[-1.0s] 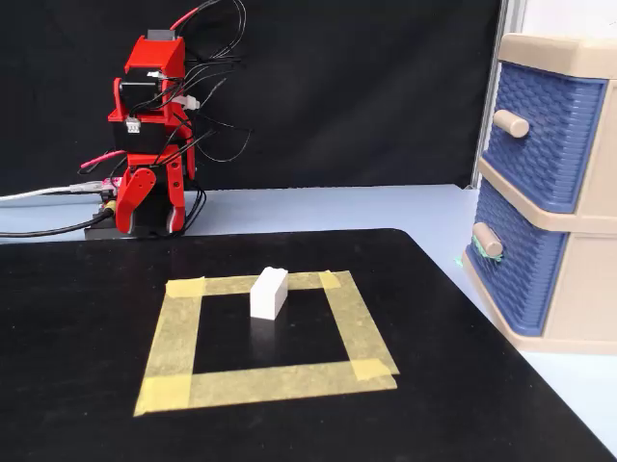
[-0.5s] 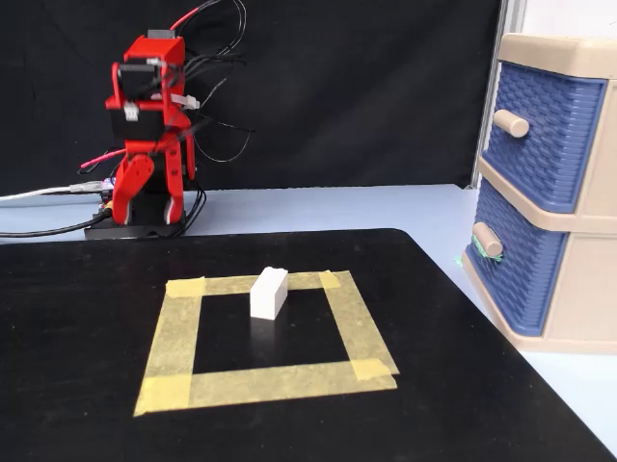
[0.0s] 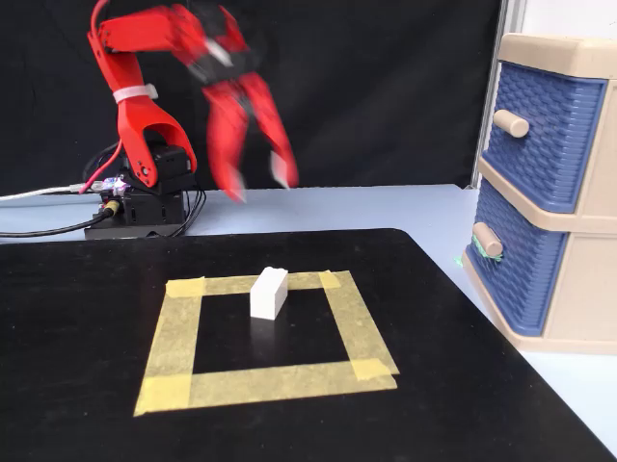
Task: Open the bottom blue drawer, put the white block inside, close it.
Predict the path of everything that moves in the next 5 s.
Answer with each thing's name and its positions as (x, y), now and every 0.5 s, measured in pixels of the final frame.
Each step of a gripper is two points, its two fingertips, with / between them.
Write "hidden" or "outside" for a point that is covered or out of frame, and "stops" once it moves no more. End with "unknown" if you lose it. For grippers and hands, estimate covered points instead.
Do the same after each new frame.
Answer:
white block: (269, 293) (269, 293) (269, 293) (269, 293) (269, 293) (269, 293) (292, 242) (320, 179) (349, 115) (452, 203) hidden
blue drawer with green-marked handle: (575, 256) (575, 256) (571, 256) (543, 253) (480, 247) stops
red robot gripper: (240, 201)/(289, 187) (404, 278)/(427, 236) (475, 275)/(488, 229) (454, 260)/(465, 227) (356, 257)/(376, 229) (254, 235)/(298, 240) (260, 205)/(310, 207) (294, 173)/(344, 163) (328, 142)/(379, 119) (433, 223)/(473, 200) (349, 217)/(402, 210)

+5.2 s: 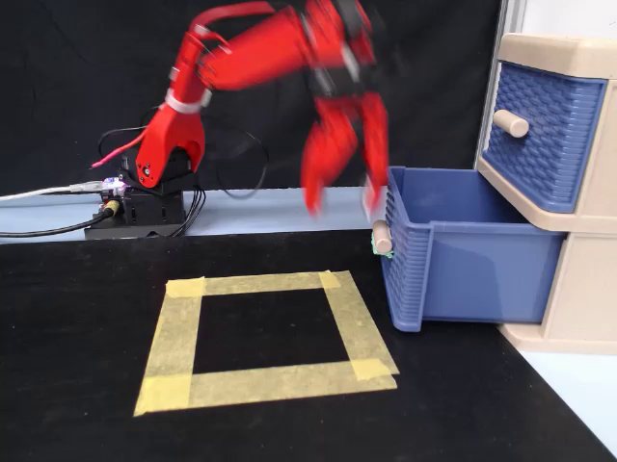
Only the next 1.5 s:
blue drawer with green-marked handle: (476, 247) (568, 257) stops
red robot gripper: (315, 215)/(373, 214) (443, 246)/(498, 221) (302, 238)/(354, 225) (160, 229)/(209, 228)

